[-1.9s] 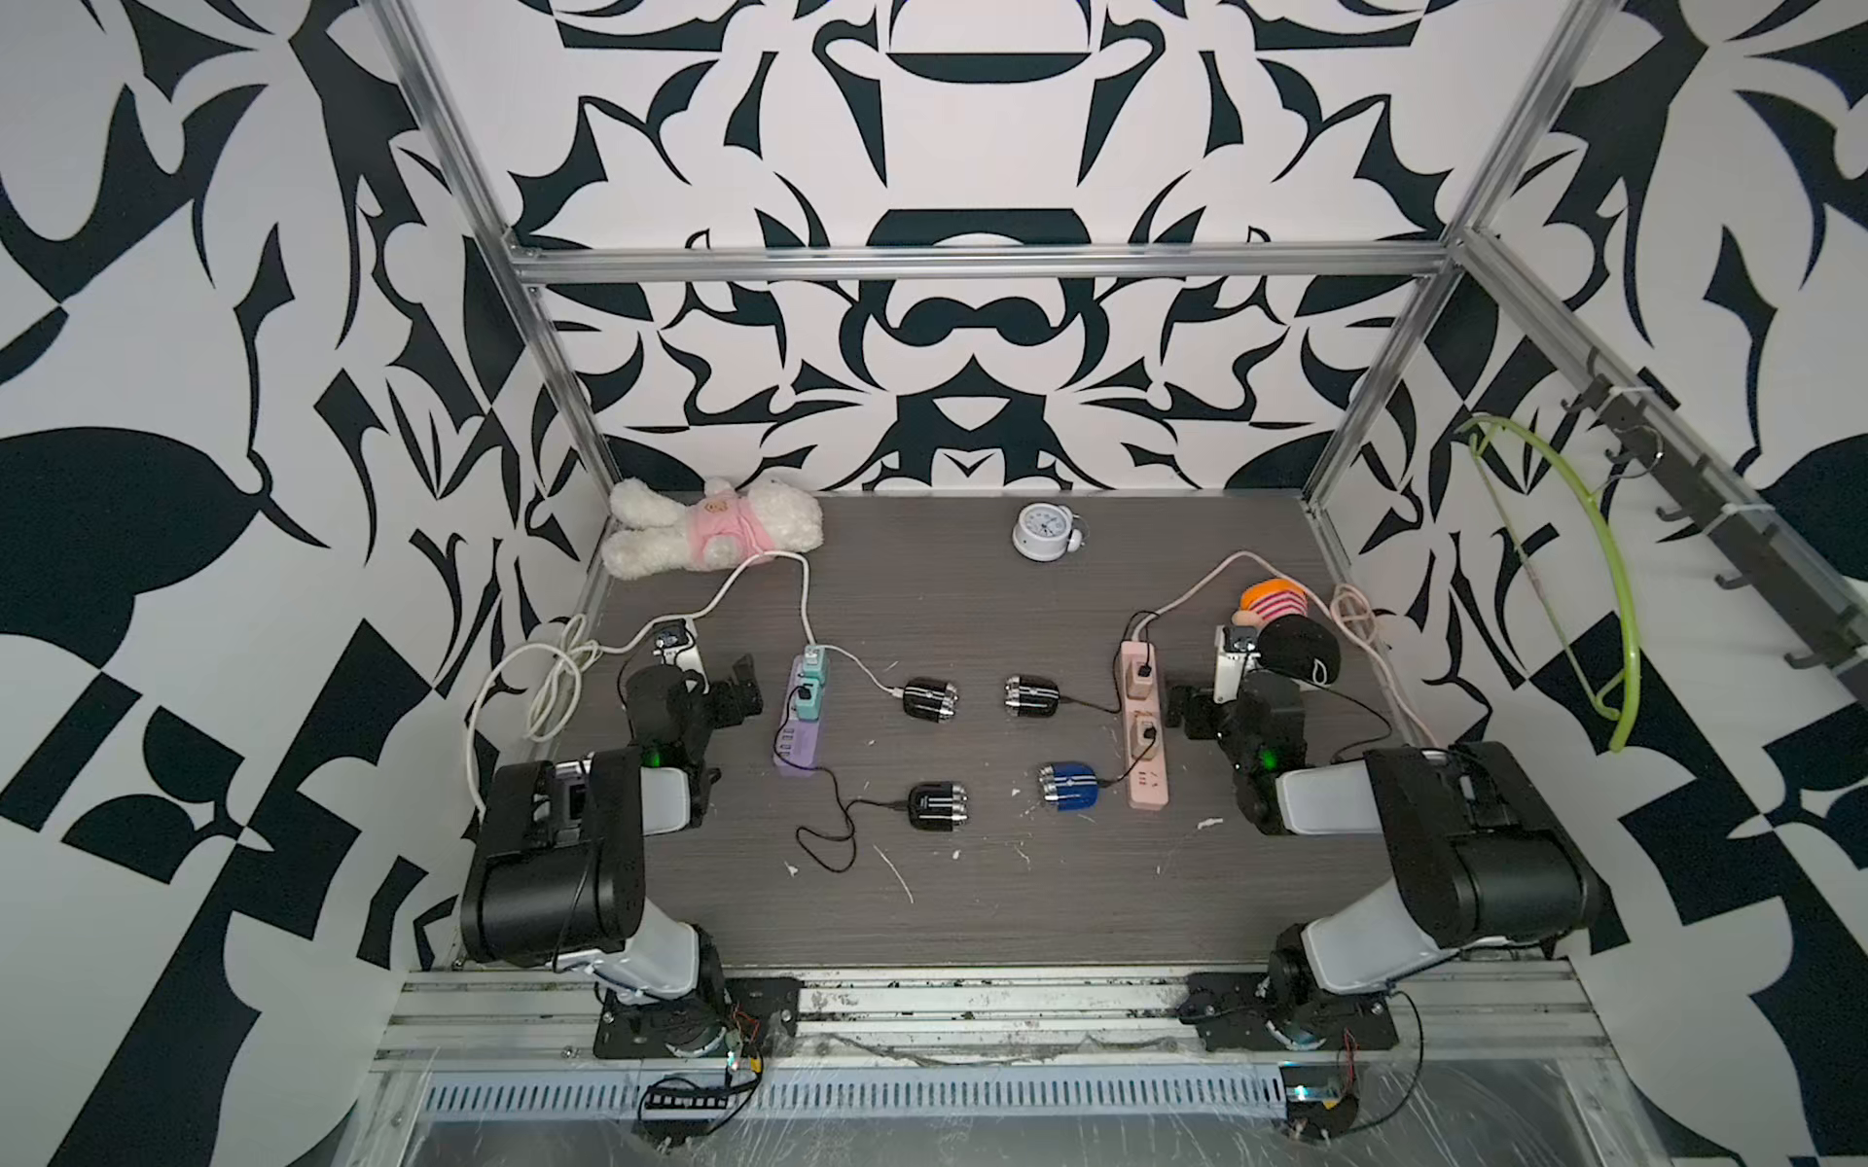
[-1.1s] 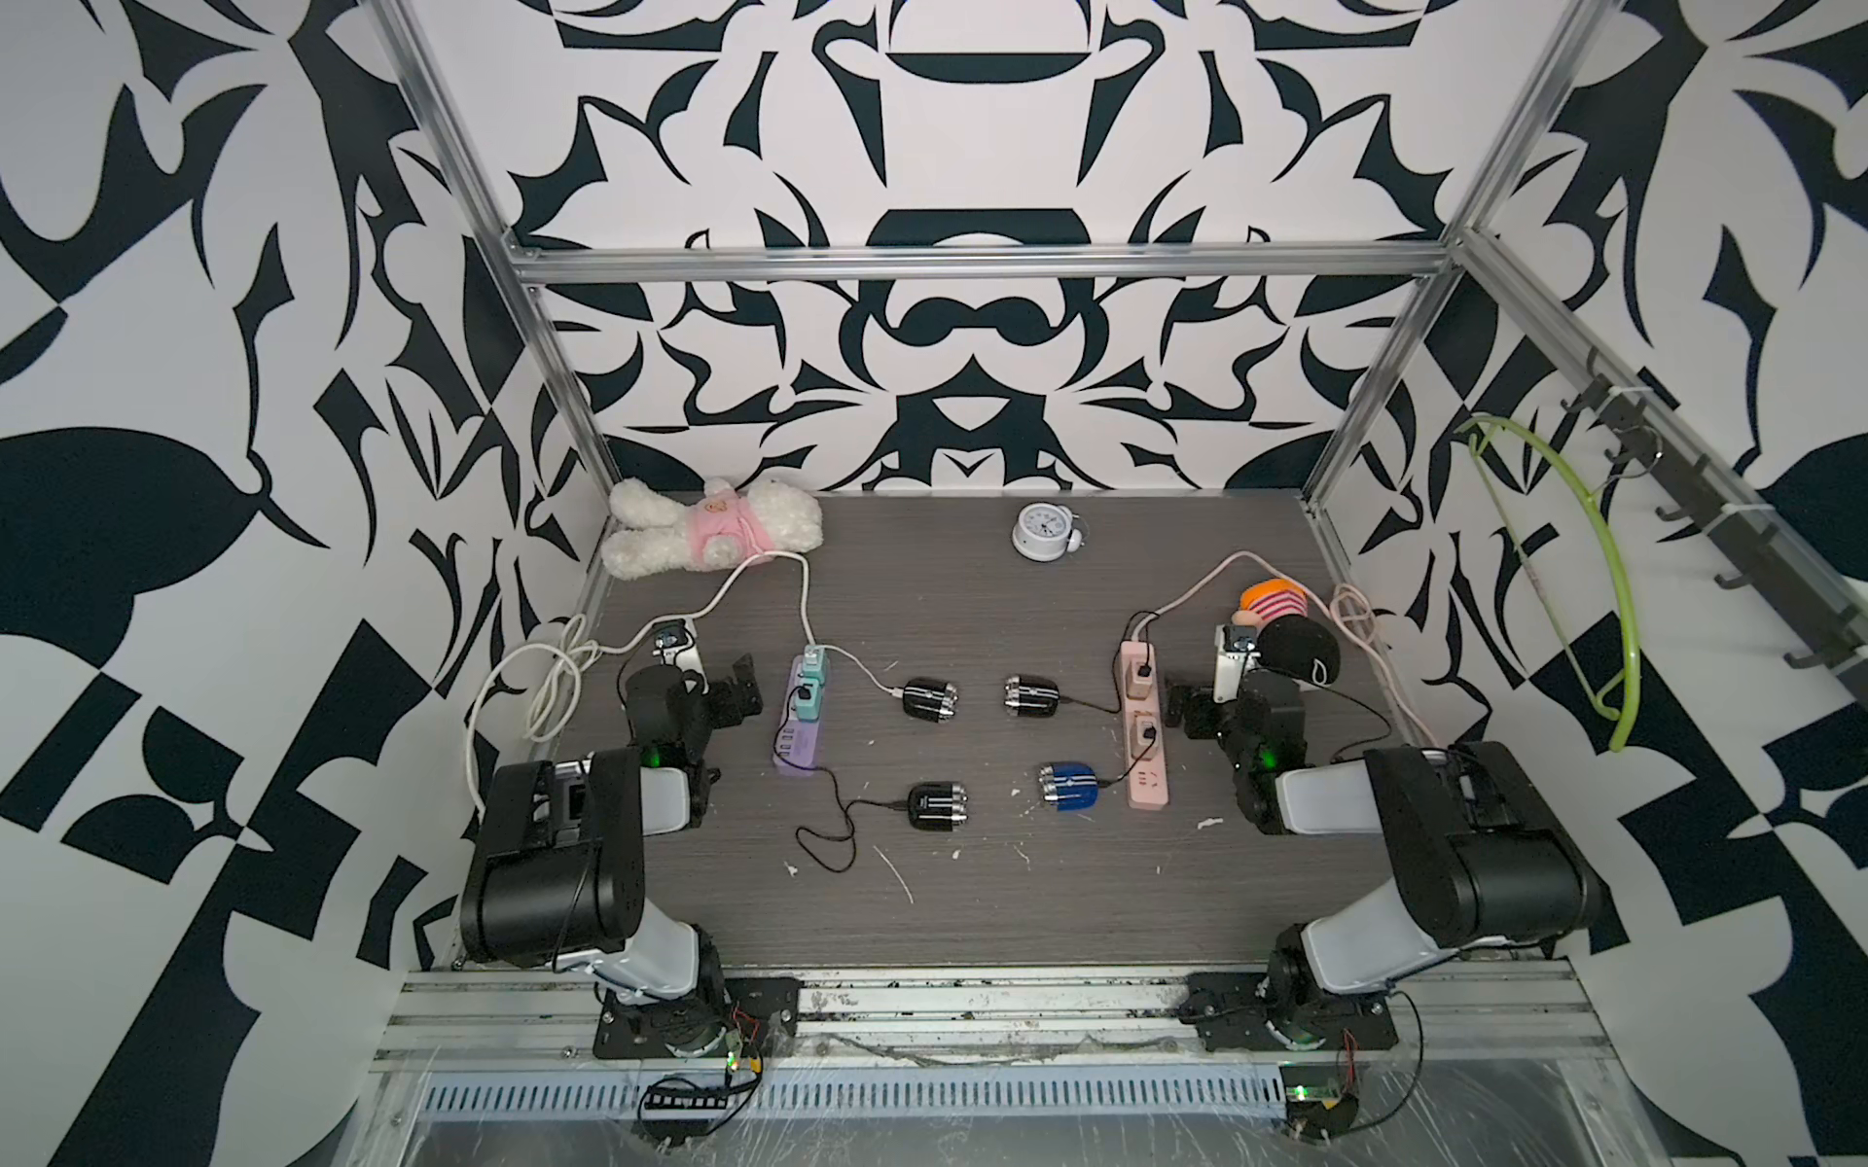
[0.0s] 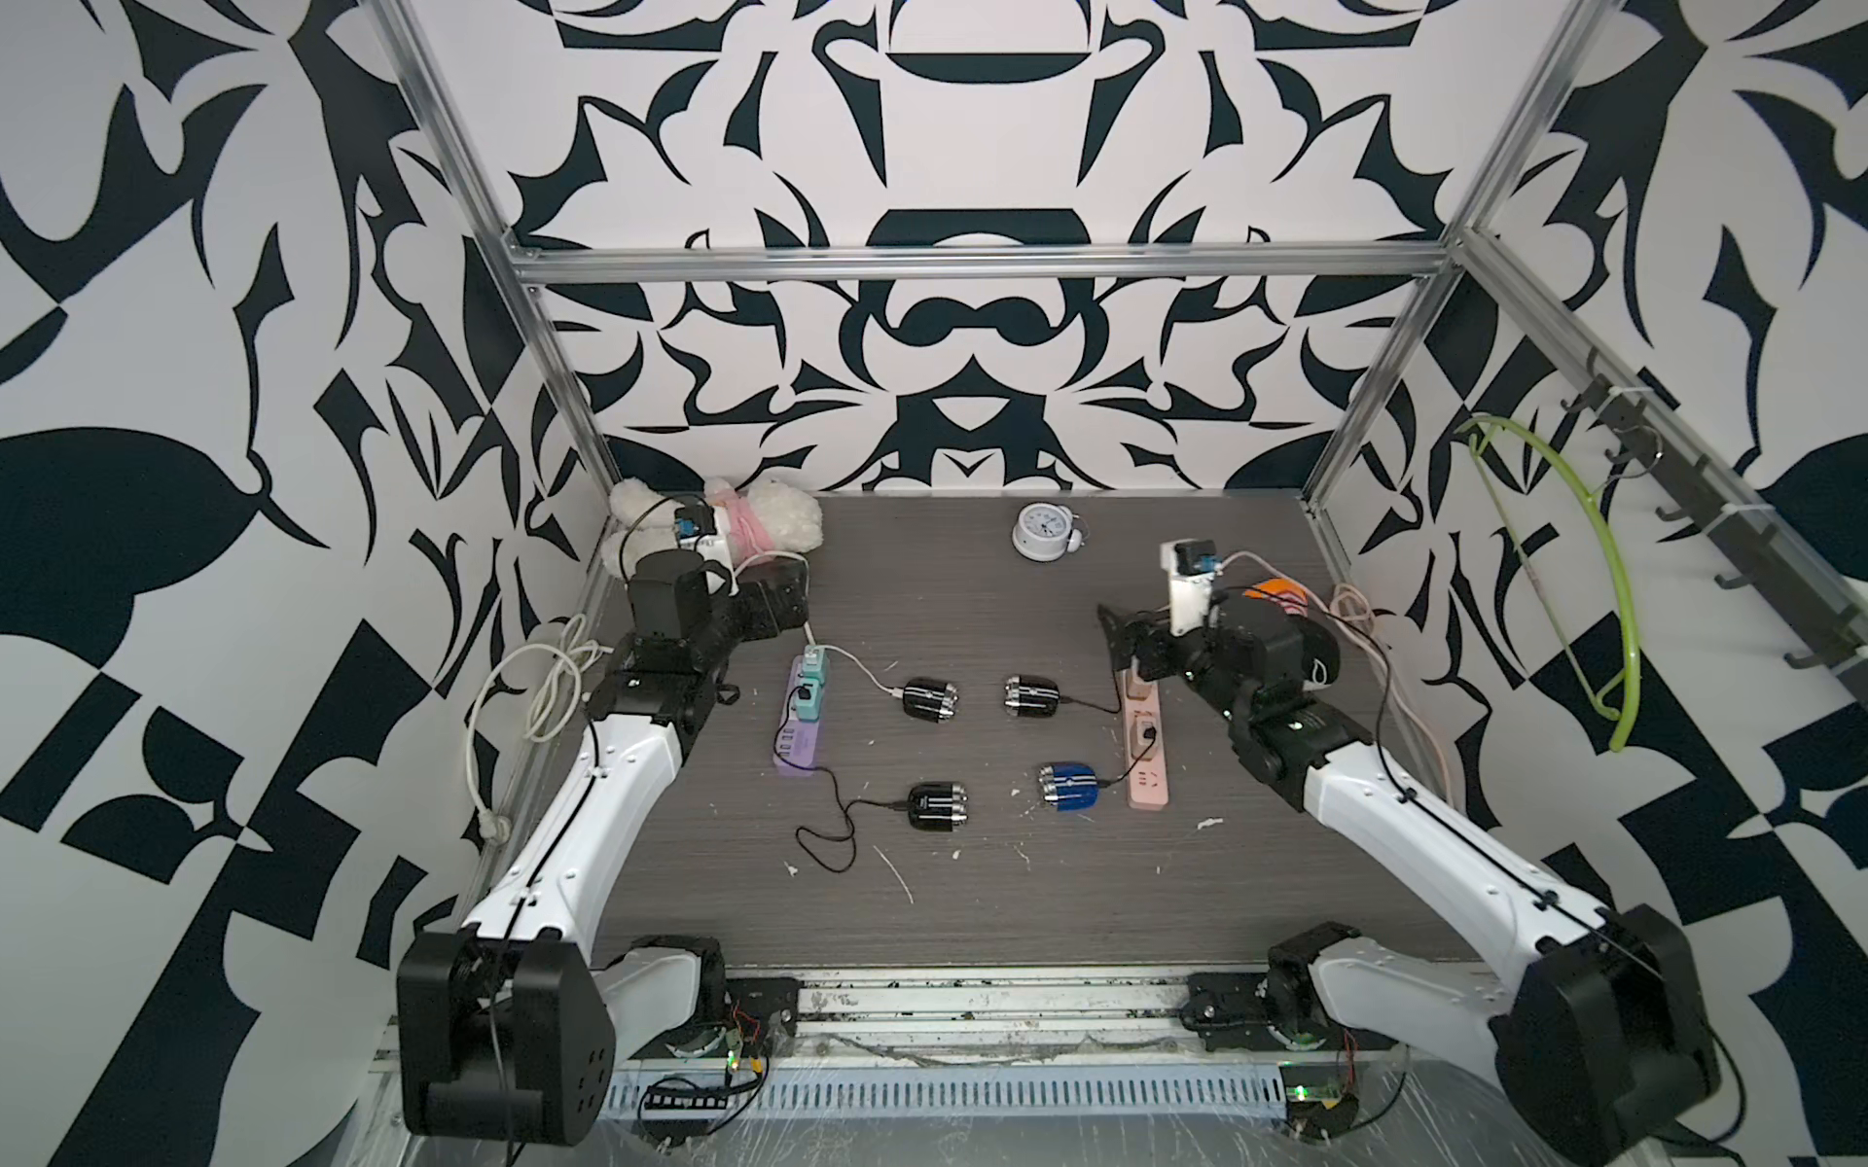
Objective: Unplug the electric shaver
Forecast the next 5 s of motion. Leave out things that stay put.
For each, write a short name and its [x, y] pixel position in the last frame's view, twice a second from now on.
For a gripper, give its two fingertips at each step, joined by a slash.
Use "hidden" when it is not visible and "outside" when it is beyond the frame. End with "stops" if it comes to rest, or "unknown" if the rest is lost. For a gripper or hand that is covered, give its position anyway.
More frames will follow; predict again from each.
black electric shaver: [937, 805] [937, 805] [937, 805] [938, 804] [941, 803] [952, 805] [969, 779] stops
black charging cable: [832, 811] [832, 811] [832, 811] [833, 809] [836, 804] [846, 794] [864, 770] stops
robot's left gripper: [729, 580]/[801, 568] [774, 654]/[833, 630] [766, 670]/[822, 644] [761, 679]/[817, 649] [757, 689]/[814, 656] [775, 693]/[829, 659] [858, 714]/[910, 685] [881, 711]/[925, 673] [909, 737]/[947, 694] [911, 737]/[945, 692] [897, 771]/[928, 722]
robot's right gripper: [1103, 607]/[1172, 592] [959, 746]/[999, 694] [923, 822]/[949, 760] [923, 825]/[946, 766] [923, 823]/[941, 775] [935, 823]/[951, 785] [948, 791]/[968, 751] stops

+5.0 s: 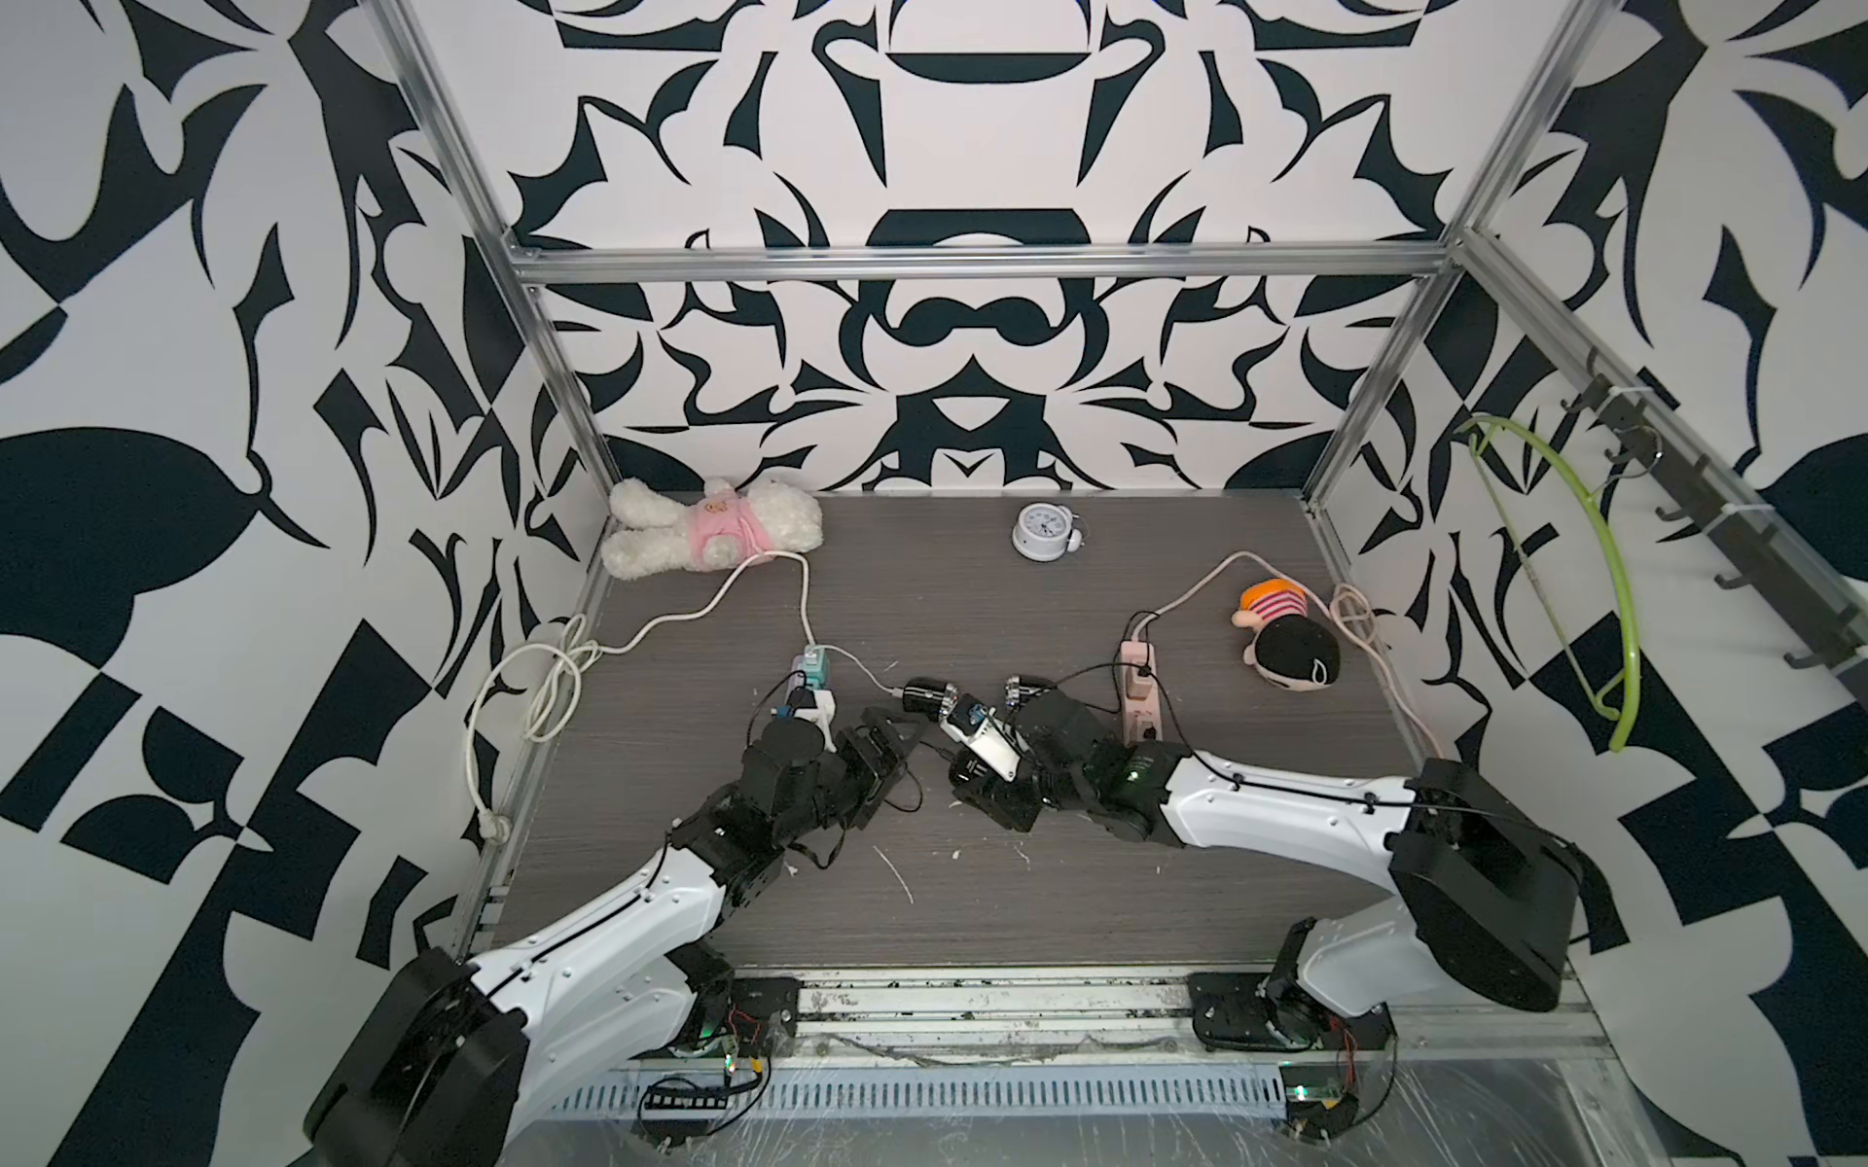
black electric shaver: [981, 782] [981, 782] [981, 782] [981, 782] [981, 782] [982, 783] [986, 787] [1003, 749] [1013, 668] [1004, 623] [999, 621]
robot's left gripper: [897, 771]/[928, 722] [928, 759]/[955, 717] [931, 754]/[952, 724] [934, 757]/[950, 735] [939, 750]/[948, 737] [942, 742]/[945, 738] [945, 737]/[947, 734] [921, 731]/[923, 728] [916, 748]/[919, 745] stops
robot's right gripper: [959, 790]/[982, 752] [959, 792]/[981, 754] [958, 792]/[980, 754] [955, 794]/[977, 756] [955, 794]/[978, 757] [956, 796]/[979, 758] [963, 794]/[985, 756] [982, 810]/[1005, 773] [1001, 631]/[1036, 614] [986, 637]/[1018, 625] [981, 629]/[1013, 619]

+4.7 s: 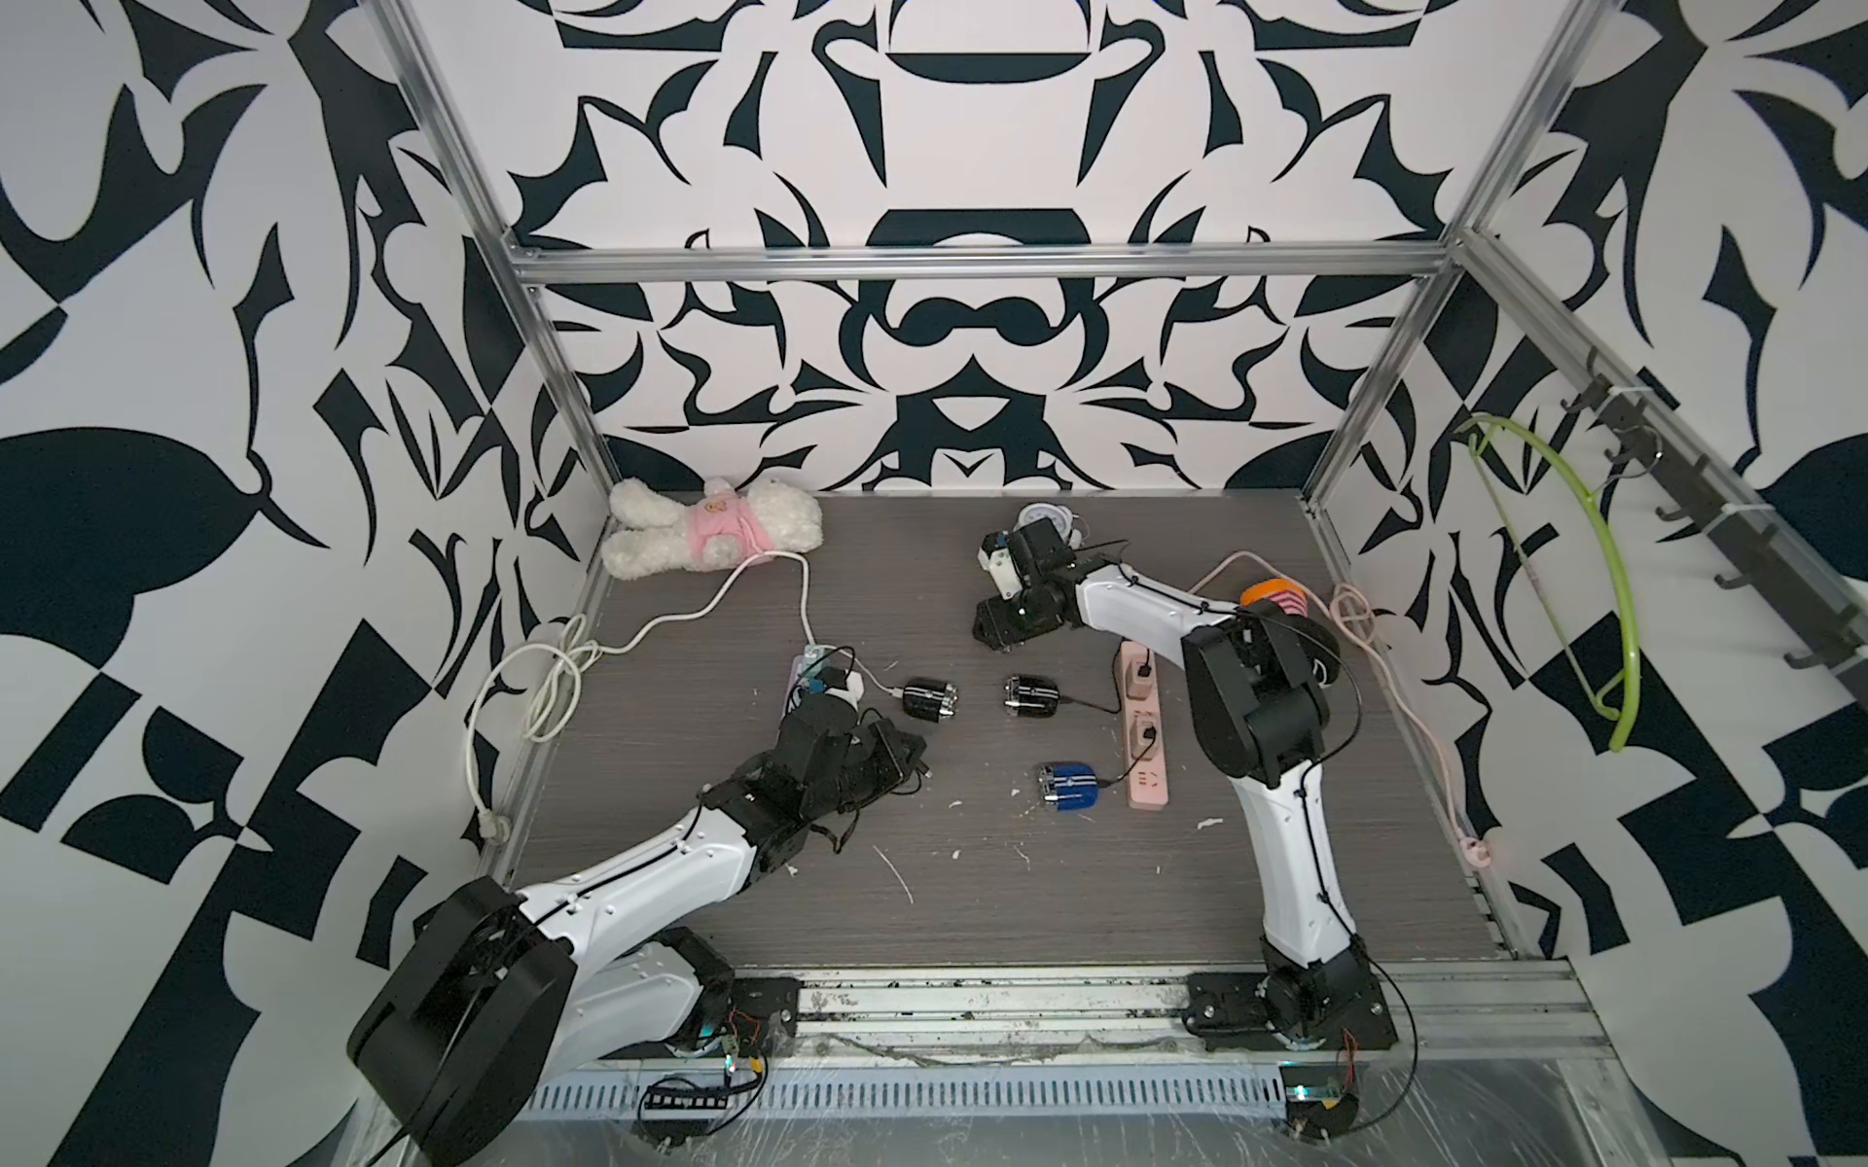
robot's left gripper: [920, 746]/[923, 744] [916, 747]/[919, 745] [916, 756]/[920, 754] [915, 754]/[921, 751] [878, 770]/[930, 744] [822, 732]/[891, 705] [734, 706]/[784, 660] [737, 722]/[766, 680] [753, 708]/[762, 693] [755, 710]/[763, 698] [760, 720]/[766, 709]
robot's right gripper: [979, 631]/[1011, 620] [981, 628]/[1013, 619] [981, 628]/[1015, 618] [982, 625]/[1029, 611] [1000, 637]/[1054, 619] [946, 681]/[994, 651] [860, 722]/[891, 678] [820, 708]/[842, 664] [806, 708]/[825, 665] stops

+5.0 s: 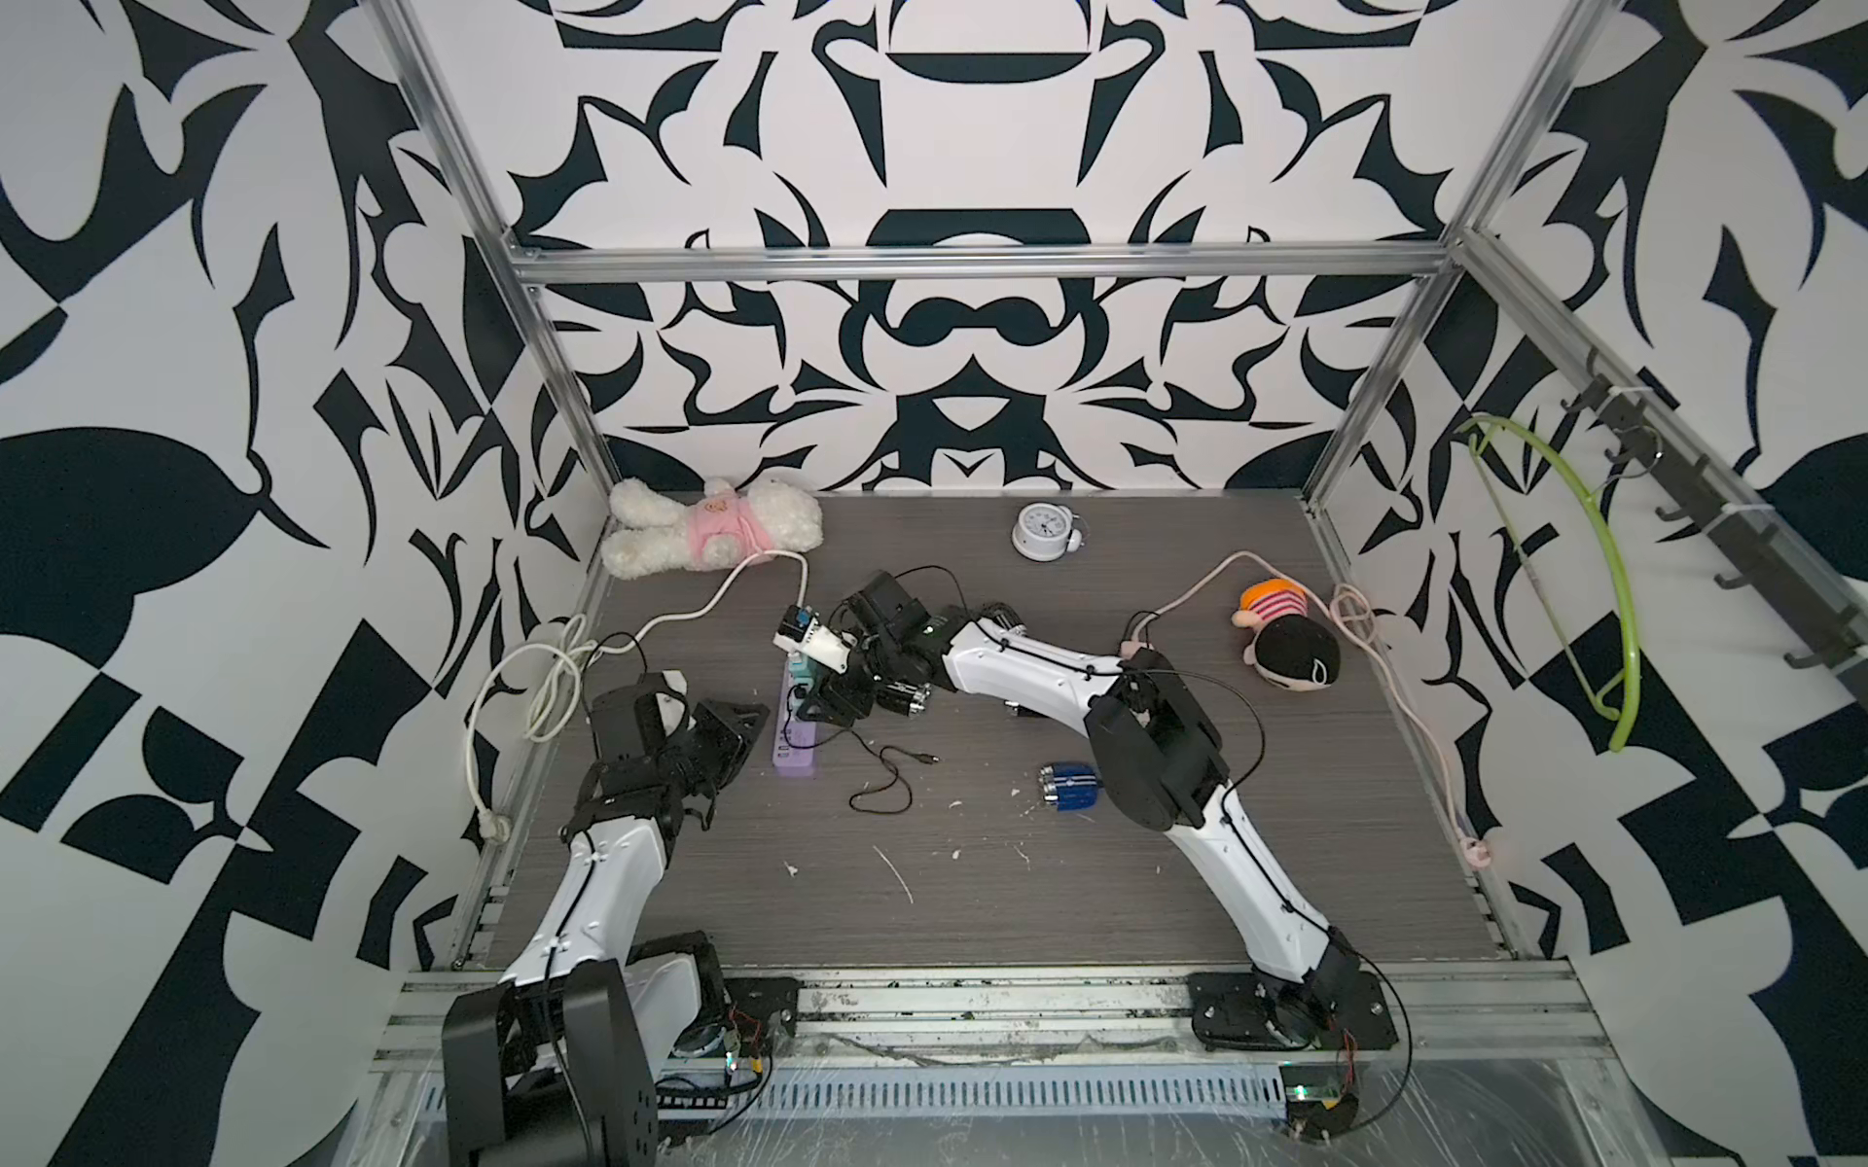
teal plug adapter: [803, 700] [803, 699] [803, 697] [803, 697] [804, 697] [808, 695] [808, 680] [860, 598] [943, 573] [1009, 560] [1019, 534]
black charging cable: [873, 764] [873, 764] [873, 764] [873, 764] [873, 765] [875, 767] [859, 767] [839, 683] [868, 634] [894, 611] [960, 586]
robot's right gripper: [797, 715]/[814, 675] [797, 712]/[813, 671] [786, 709]/[800, 667] [785, 719]/[798, 677] [790, 709]/[798, 683] [795, 707]/[803, 681] [792, 692]/[800, 665] [837, 615]/[852, 588] [938, 570]/[957, 554] [1002, 547]/[1024, 539] [1010, 530]/[1031, 521]

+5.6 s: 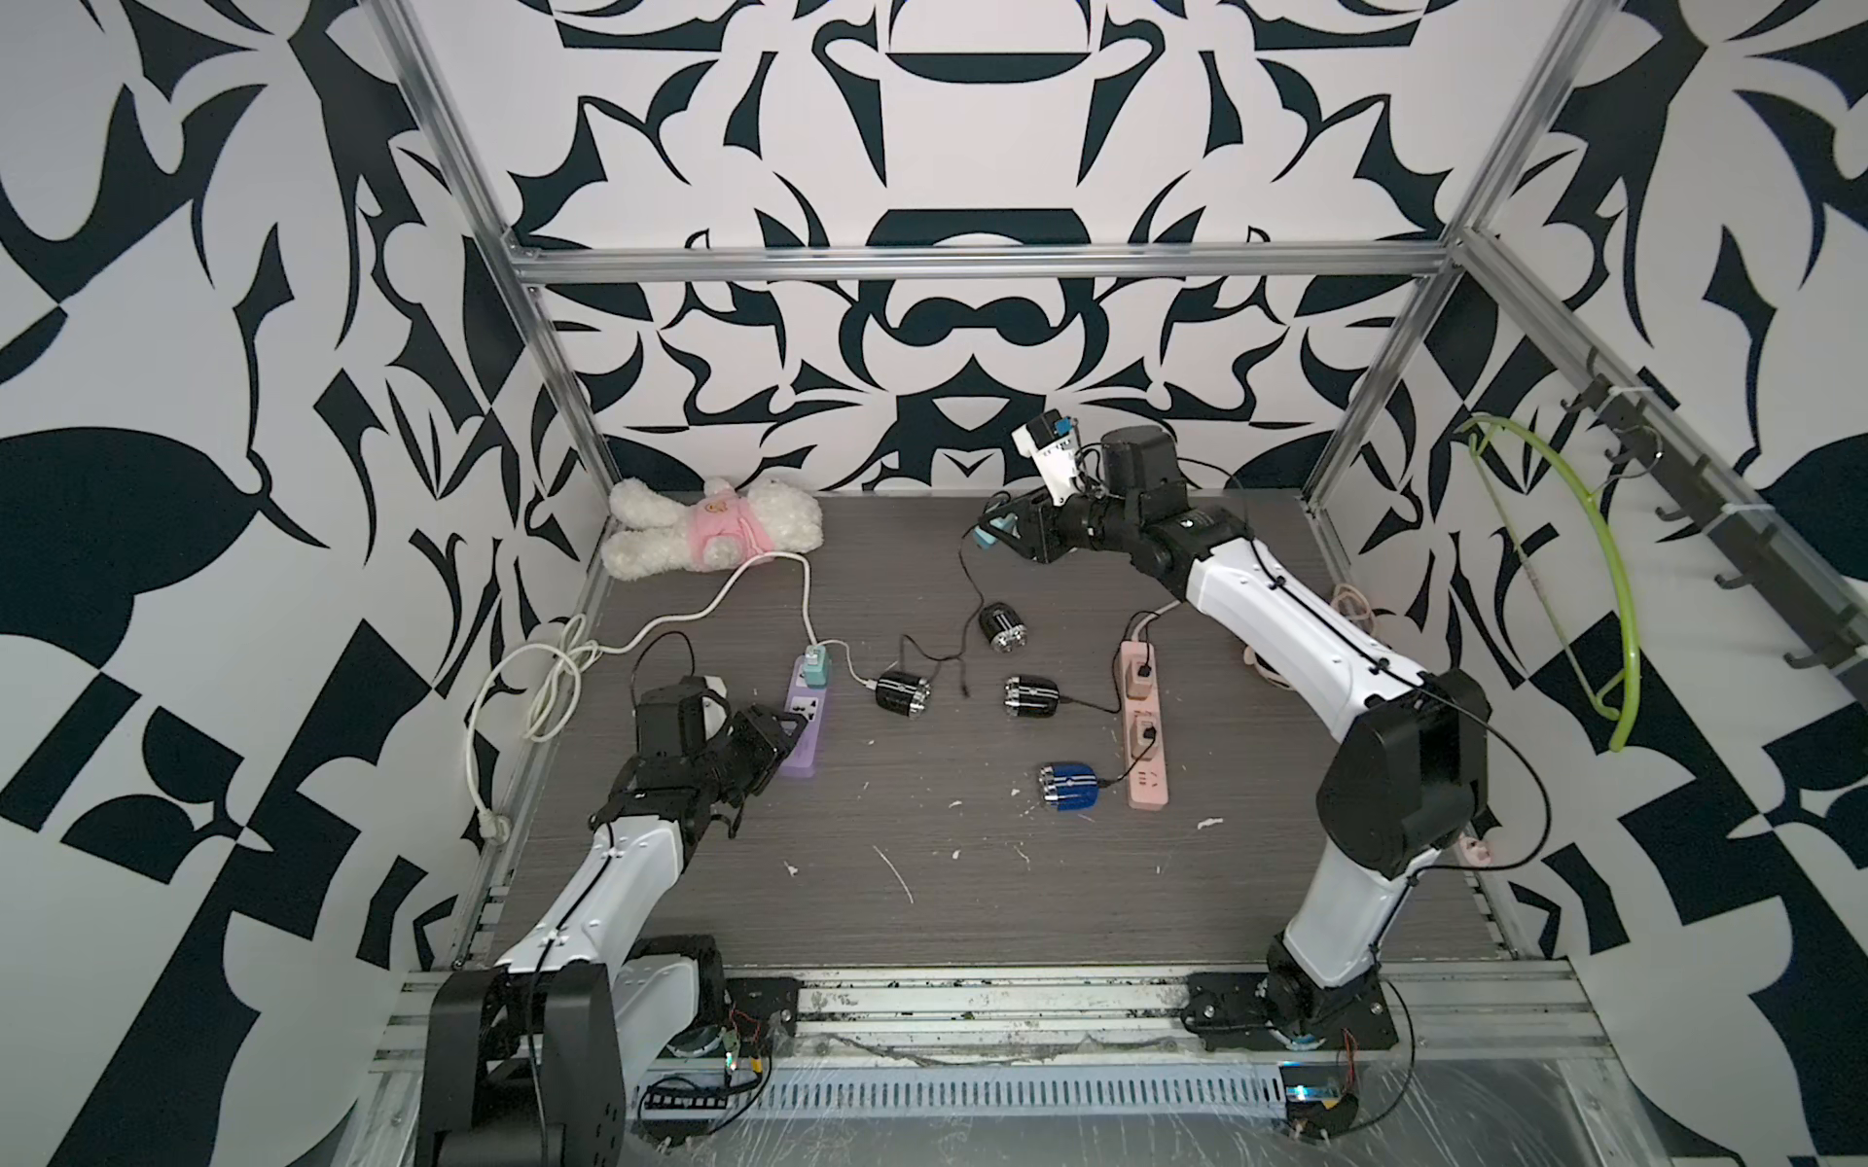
teal plug adapter: [989, 531] [997, 549] [1019, 566] [1045, 604] [1048, 613] [1044, 617] [1047, 617] hidden hidden hidden [1065, 610]
black charging cable: [952, 616] [932, 605] [960, 597] [971, 610] [972, 613] [972, 613] [972, 613] [972, 602] [979, 593] stops
robot's left gripper: [788, 743]/[805, 720] [789, 746]/[807, 722] [788, 748]/[807, 723] [791, 739]/[811, 713] [794, 739]/[815, 712] [800, 735]/[823, 707] [803, 732]/[828, 702] [798, 723]/[828, 691] stops
robot's right gripper: [983, 520]/[1003, 509] [976, 541]/[996, 532] [1012, 559]/[1034, 555] [1033, 598]/[1056, 597] [1031, 601]/[1053, 601] [1026, 605]/[1048, 606] [1027, 622]/[1056, 623] [1020, 583]/[1052, 581] [910, 672]/[934, 645] [903, 698]/[925, 667] [895, 704]/[917, 671]

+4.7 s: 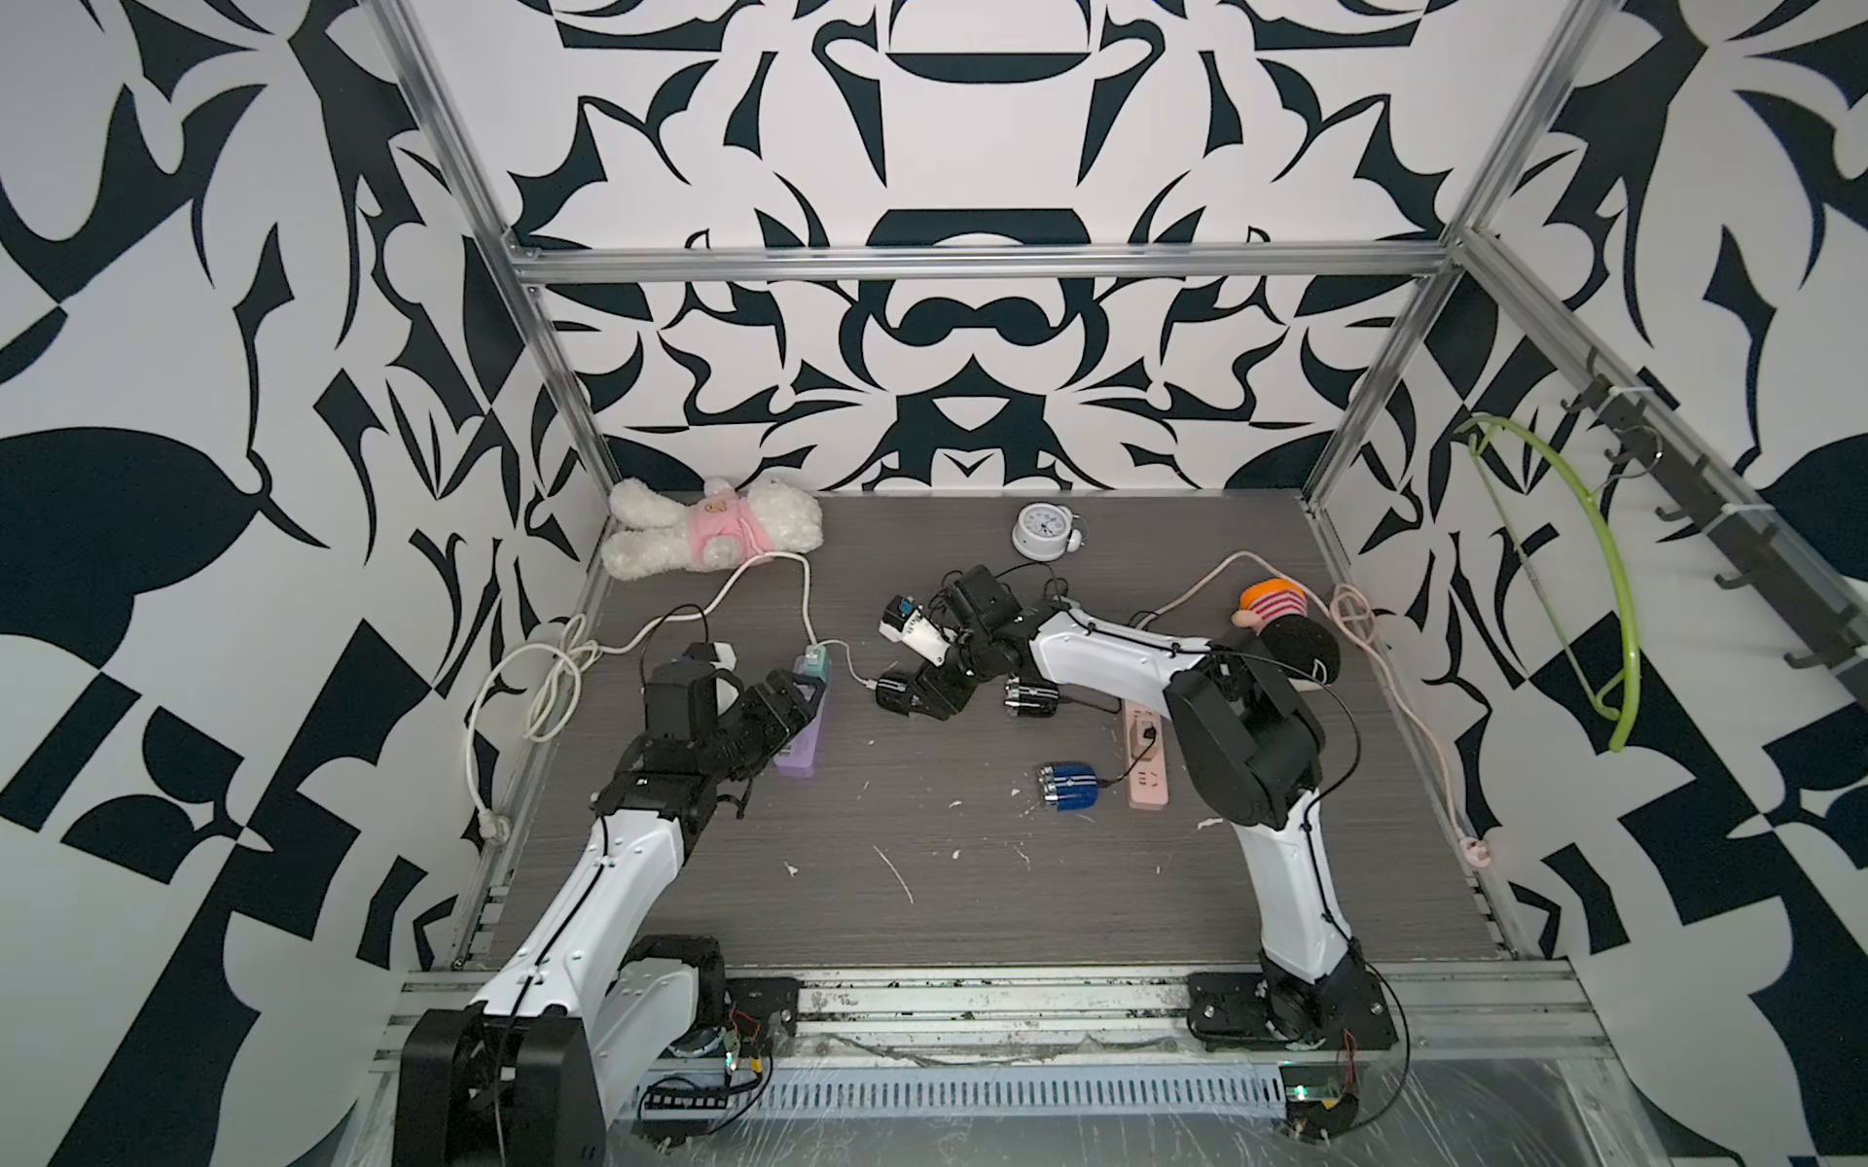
robot's left gripper: [786, 721]/[823, 685] [786, 722]/[823, 685] [786, 722]/[823, 685] [791, 722]/[827, 685] [820, 715]/[858, 677] [840, 690]/[872, 653] [864, 669]/[886, 641] [872, 660]/[887, 640] [876, 654]/[887, 641] stops

